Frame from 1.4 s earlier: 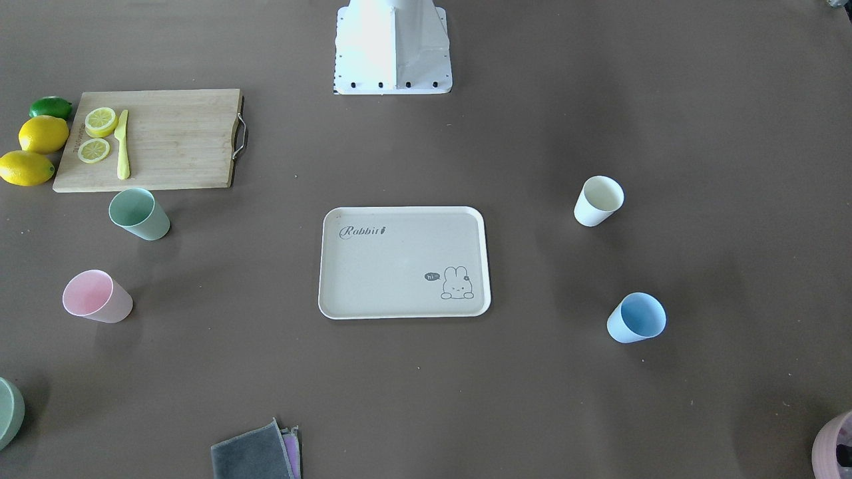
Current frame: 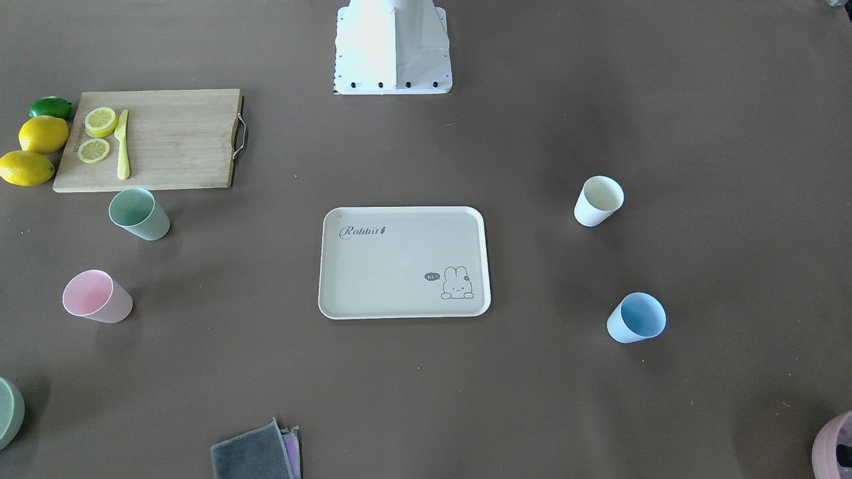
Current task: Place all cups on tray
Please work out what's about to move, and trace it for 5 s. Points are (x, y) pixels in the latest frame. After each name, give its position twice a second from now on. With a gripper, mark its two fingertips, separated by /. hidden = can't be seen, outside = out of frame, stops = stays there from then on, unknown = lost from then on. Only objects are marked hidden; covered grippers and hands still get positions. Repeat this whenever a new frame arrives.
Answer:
cream white cup: (599, 201) (599, 201) (599, 201) (599, 201) (599, 201) (599, 201) (599, 201) (597, 200) (565, 199) (504, 202) (466, 207)
robot's left gripper: outside outside outside outside/(835, 153) (736, 191)/(690, 178) (671, 198)/(626, 190) (653, 202)/(616, 196) (627, 200)/(610, 196) (594, 203)/(593, 202) (511, 204)/(510, 203) (473, 206)/(472, 206)

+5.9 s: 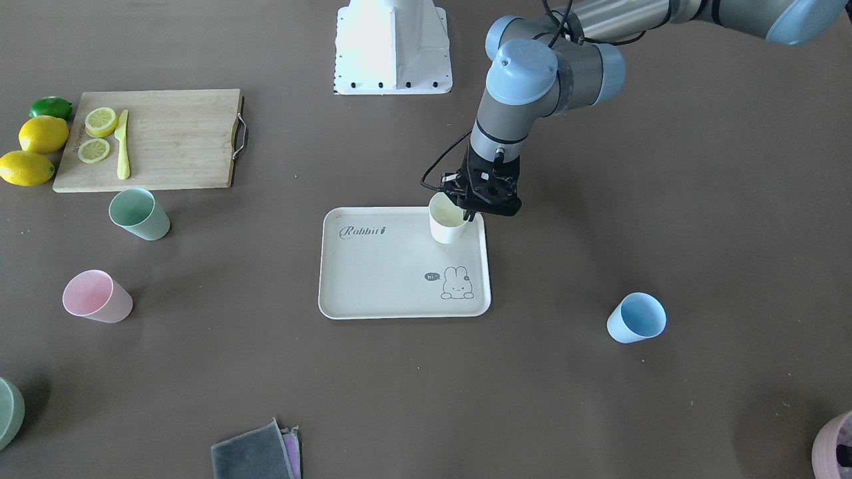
pink cup: (97, 297) (97, 297) (97, 297) (97, 297) (99, 296) (120, 298) (170, 303) (273, 293) (338, 286) stops
robot's left gripper: (466, 224)/(463, 224) (524, 233)/(480, 226) (679, 222)/(620, 207) (713, 221)/(652, 205) (711, 221)/(651, 206) (709, 222)/(649, 207) (708, 223)/(648, 208) (707, 222)/(647, 208) (706, 222)/(646, 208) (705, 220)/(645, 206) (685, 236)/(629, 224)
robot's right gripper: outside outside (21, 267)/outside (67, 296)/(14, 297) (95, 298)/(54, 298) (93, 298)/(91, 298) (158, 303)/(156, 303) (290, 288)/(288, 288) (335, 280)/(327, 277) (324, 288)/(283, 272) (176, 238)/(120, 227)

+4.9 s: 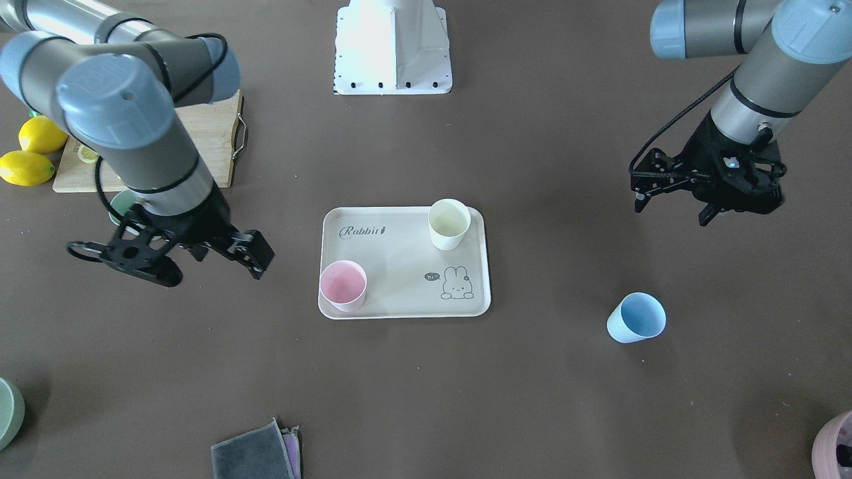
blue cup: (636, 318) (636, 318) (636, 318) (636, 318) (636, 318) (599, 314) (548, 302) (489, 284) (453, 272) stops
robot's left gripper: (690, 227)/(632, 215) (680, 281)/(625, 269) (700, 327)/(646, 318) (688, 330)/(639, 320) (666, 327)/(641, 321) (624, 326)/(622, 326) (514, 289)/(513, 289) (471, 274)/(469, 274) (479, 278)/(460, 275) (583, 268)/(528, 255) (688, 242)/(627, 226)
robot's right gripper: (207, 252)/(152, 240) (106, 193)/(48, 186) (62, 174)/(1, 171) (59, 175)/outside (58, 176)/outside (39, 175)/outside outside outside outside (22, 167)/outside (95, 192)/(40, 192)

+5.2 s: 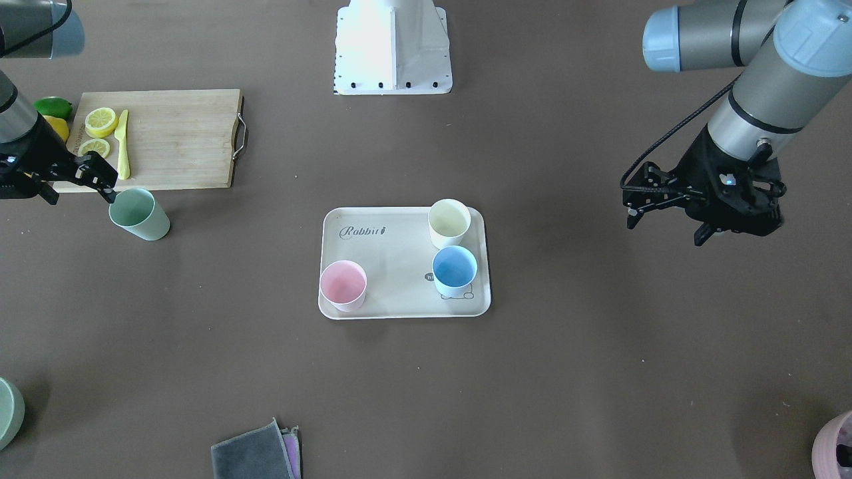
green cup: (138, 214) (138, 214) (173, 218) (210, 222) (258, 226) (350, 231) (363, 238) stops
robot's left gripper: (693, 241)/(631, 225) (690, 240)/(629, 224) (688, 241)/(627, 225) (686, 241)/(626, 225) (686, 243)/(625, 227) (682, 242)/(622, 227) (678, 241)/(619, 225) (725, 238)/(664, 225) outside/(816, 202) outside outside
robot's right gripper: (112, 199)/(59, 201) (137, 206)/(87, 208) (127, 213)/(118, 214) (187, 225)/(185, 225) (293, 213)/(291, 212) (351, 226)/(350, 226) (361, 229)/(333, 223) (261, 239)/(204, 230) outside outside outside

